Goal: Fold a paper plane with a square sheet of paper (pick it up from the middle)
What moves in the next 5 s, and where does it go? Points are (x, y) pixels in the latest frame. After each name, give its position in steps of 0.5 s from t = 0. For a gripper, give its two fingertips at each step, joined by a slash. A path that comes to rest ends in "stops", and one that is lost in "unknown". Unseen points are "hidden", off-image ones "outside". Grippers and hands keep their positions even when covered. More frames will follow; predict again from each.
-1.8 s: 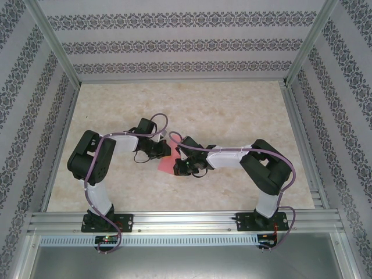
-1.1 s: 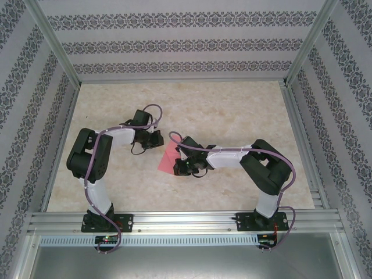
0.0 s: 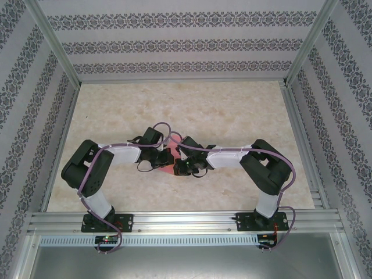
robot's left gripper: (173, 164)/(174, 164) (173, 163)/(173, 163) (170, 157)/(170, 157) (165, 147)/(165, 147) (155, 143)/(161, 140) (159, 156)/(166, 153) (165, 160)/(171, 157) (168, 158)/(174, 155) (173, 157)/(175, 156) (178, 159)/(180, 159) (176, 164)/(178, 164)
robot's right gripper: (176, 175)/(176, 175) (177, 175)/(177, 175) (177, 175)/(177, 175) (176, 174)/(176, 174) (171, 154)/(179, 154) (178, 153)/(184, 154) (181, 156)/(182, 156) (183, 157)/(183, 157) (183, 156)/(185, 157) (187, 143)/(196, 145) (190, 145)/(198, 147)

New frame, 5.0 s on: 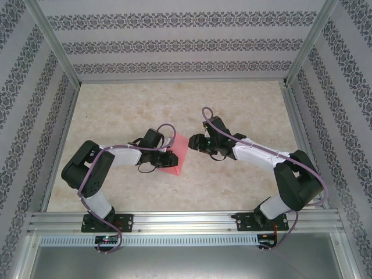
pink sheet of paper: (174, 153) (173, 150) (165, 135) (151, 133) (159, 134) (168, 140) (170, 143) (170, 145) (172, 147) (175, 150) (178, 152)
robot's left gripper: (176, 165)/(178, 164) (176, 163)/(176, 163) (162, 140)/(162, 140) (152, 141)/(152, 141) (161, 147)/(162, 147) (164, 151)/(166, 152) (170, 145)/(181, 149) (134, 149)/(154, 144) (125, 157)/(143, 148) (130, 155)/(147, 147) (151, 158)/(160, 154)
robot's right gripper: (190, 145)/(198, 147) (190, 145)/(198, 147) (199, 139)/(211, 144) (219, 138)/(233, 147) (230, 139)/(244, 150) (230, 141)/(244, 151) (226, 141)/(239, 151) (189, 139)/(196, 142) (156, 145)/(161, 146) (160, 156)/(164, 156) (172, 157)/(173, 157)

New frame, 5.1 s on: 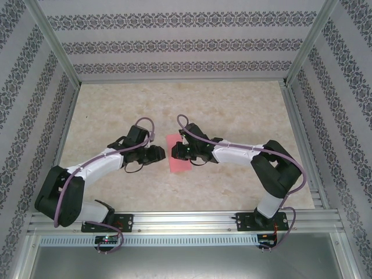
robot's left gripper: (158, 159)/(164, 157) (173, 167)/(173, 167) (172, 169)/(172, 169) (171, 170)/(171, 170) (171, 170)/(171, 170) (172, 161)/(173, 161) (172, 162)/(173, 162) (172, 162)/(173, 162) (172, 162)/(173, 162) (172, 162)/(173, 162) (175, 156)/(176, 156)
robot's right gripper: (172, 154)/(173, 155) (176, 155)/(176, 155) (172, 159)/(172, 159) (172, 161)/(172, 161) (181, 147)/(181, 147) (183, 148)/(188, 150) (183, 163)/(189, 165) (183, 168)/(189, 170) (181, 171)/(185, 173) (184, 169)/(184, 169) (190, 175)/(190, 175)

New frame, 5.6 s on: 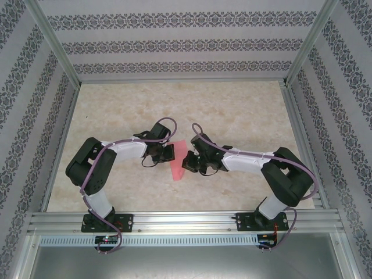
robot's left gripper: (172, 159)/(172, 159) (170, 152)/(170, 151) (170, 154)/(171, 154) (171, 154)/(171, 154) (171, 154)/(171, 154) (171, 154)/(171, 154) (171, 154)/(171, 154) (169, 152)/(169, 152) (162, 148)/(163, 148) (168, 154)/(168, 154) (174, 161)/(175, 161)
robot's right gripper: (183, 168)/(183, 168) (177, 164)/(177, 164) (177, 164)/(177, 164) (177, 164)/(177, 164) (176, 163)/(176, 163) (177, 163)/(177, 163) (177, 164)/(177, 164) (174, 163)/(178, 165) (172, 162)/(178, 165) (177, 164)/(177, 165) (177, 164)/(177, 164)

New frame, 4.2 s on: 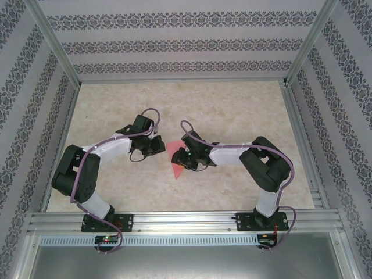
robot's left gripper: (163, 150)/(164, 150) (172, 156)/(172, 156) (174, 161)/(174, 161) (174, 163)/(174, 163) (174, 163)/(174, 163) (174, 163)/(174, 163) (173, 163)/(174, 163) (174, 163)/(174, 163) (174, 163)/(174, 163) (173, 161)/(173, 161) (173, 161)/(177, 160)
robot's right gripper: (173, 163)/(178, 165) (177, 164)/(177, 164) (177, 164)/(177, 164) (177, 164)/(177, 164) (174, 174)/(174, 174) (176, 177)/(176, 177) (175, 176)/(175, 176) (176, 175)/(176, 175) (183, 164)/(183, 164) (184, 163)/(184, 163) (185, 162)/(185, 162)

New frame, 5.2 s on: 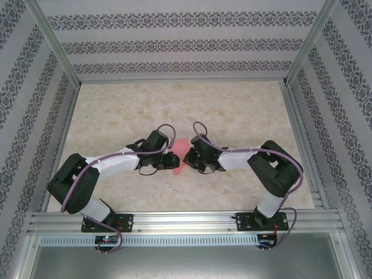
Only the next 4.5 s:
robot's left gripper: (175, 166)/(179, 165) (177, 172)/(178, 171) (176, 172)/(177, 172) (176, 172)/(176, 172) (176, 173)/(177, 173) (175, 176)/(176, 176) stops
robot's right gripper: (185, 162)/(185, 162) (185, 162)/(185, 162) (183, 160)/(184, 160) (181, 162)/(181, 162) (180, 166)/(180, 166) stops

